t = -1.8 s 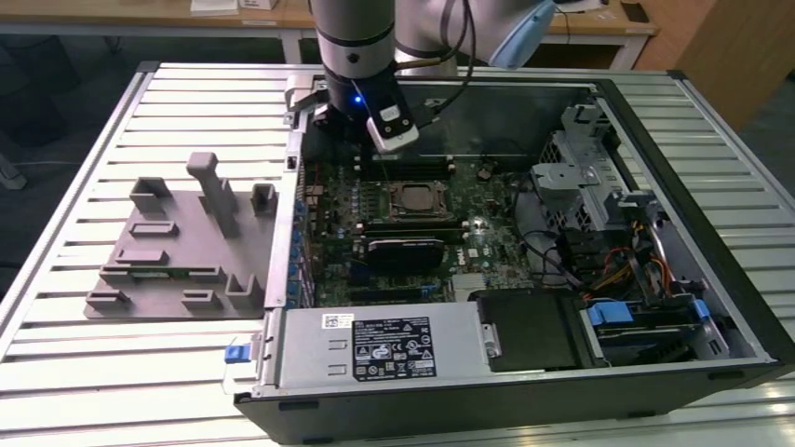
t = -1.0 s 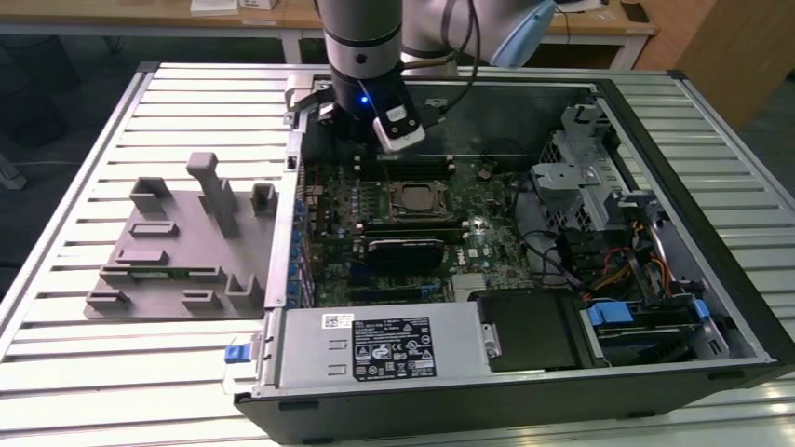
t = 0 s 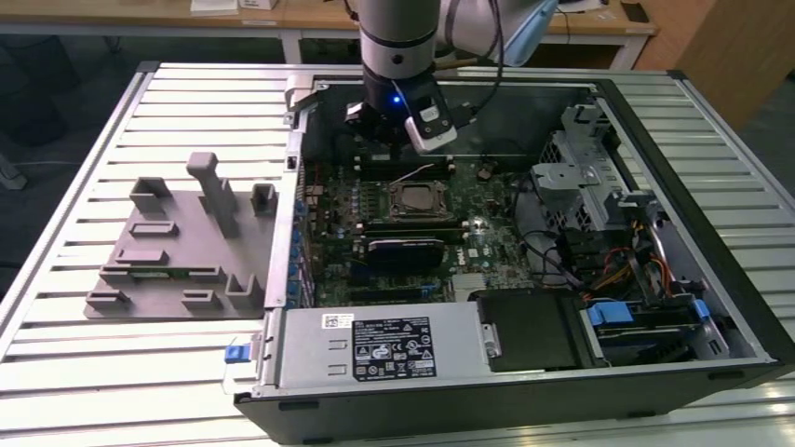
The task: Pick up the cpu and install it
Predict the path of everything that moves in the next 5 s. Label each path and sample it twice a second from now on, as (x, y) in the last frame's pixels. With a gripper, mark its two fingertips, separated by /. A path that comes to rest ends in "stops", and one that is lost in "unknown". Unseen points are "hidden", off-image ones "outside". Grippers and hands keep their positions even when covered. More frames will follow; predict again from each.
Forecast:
gripper: (395, 161)/(394, 161) (396, 161)/(395, 161) (401, 165)/(400, 165) (404, 168)/(403, 168) (405, 171)/(404, 171) (406, 175)/(405, 175) (408, 178)/(407, 178) (411, 179)/(410, 179) stops

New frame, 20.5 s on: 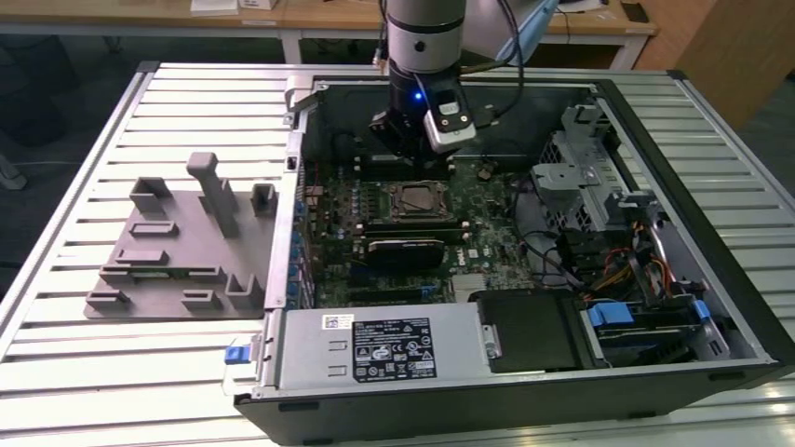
gripper: (418, 182)/(417, 182) (418, 186)/(418, 186) (419, 194)/(419, 193) (420, 201)/(420, 201) (419, 205)/(418, 205) (416, 207)/(416, 207) (416, 208)/(415, 208) (412, 210)/(412, 210) (407, 213)/(406, 213) (402, 217)/(402, 217) (401, 221)/(401, 221)

